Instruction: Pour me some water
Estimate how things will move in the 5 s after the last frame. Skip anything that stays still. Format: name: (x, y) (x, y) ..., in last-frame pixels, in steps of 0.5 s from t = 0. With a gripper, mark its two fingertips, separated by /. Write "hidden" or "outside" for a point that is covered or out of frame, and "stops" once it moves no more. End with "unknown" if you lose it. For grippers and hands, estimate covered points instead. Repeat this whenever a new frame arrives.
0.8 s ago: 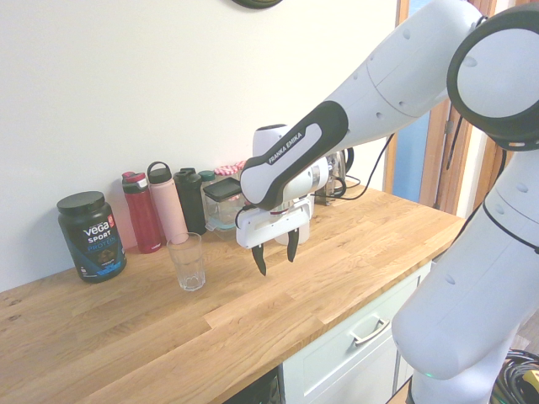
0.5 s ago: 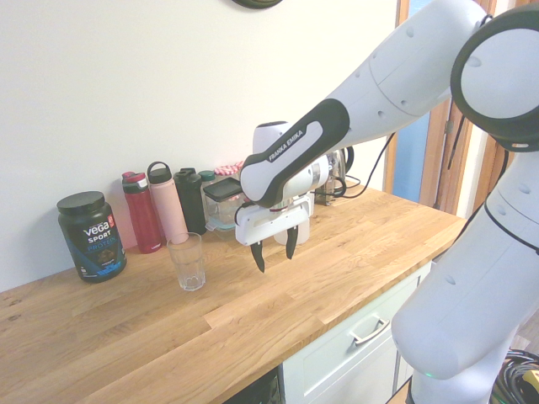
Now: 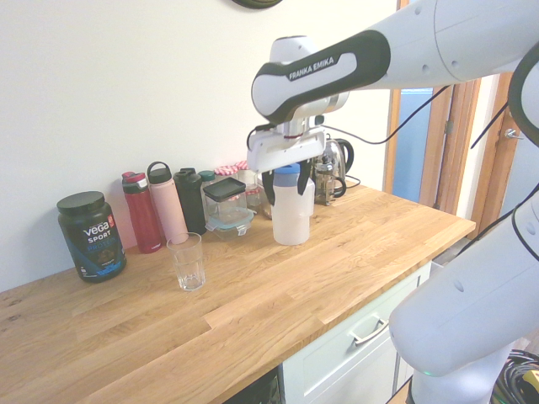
translucent pitcher with blue lid: (291, 203) (291, 203) (291, 203) (291, 203) (291, 203) (291, 203) (288, 201) (283, 199) (265, 201) (248, 213) (244, 222)
robot gripper: (273, 205)/(301, 195) (286, 199)/(313, 190) (299, 194)/(324, 185) (297, 197)/(320, 189) (296, 199)/(318, 190) (299, 197)/(312, 190) (299, 192)/(308, 187) (297, 187)/(303, 184) (280, 184)/(288, 179) (262, 190)/(267, 185) (254, 196)/(258, 190)

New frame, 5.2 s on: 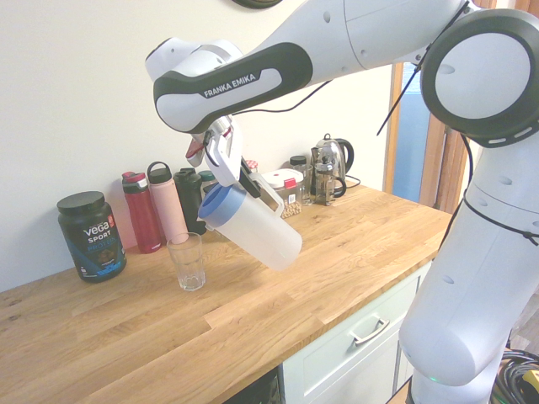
translucent pitcher with blue lid: (250, 225) (243, 227) (239, 225) (238, 225) (230, 214) (225, 202) (260, 184) (280, 180) (293, 189) (299, 198) (303, 205)
robot gripper: (257, 197)/(261, 191) (245, 198)/(250, 192) (240, 198)/(244, 192) (239, 197)/(242, 192) (237, 187)/(241, 181) (238, 176)/(243, 171) (278, 167)/(284, 164) (297, 168)/(303, 165) (310, 180)/(317, 176) (315, 191)/(323, 186) (319, 198)/(327, 193)

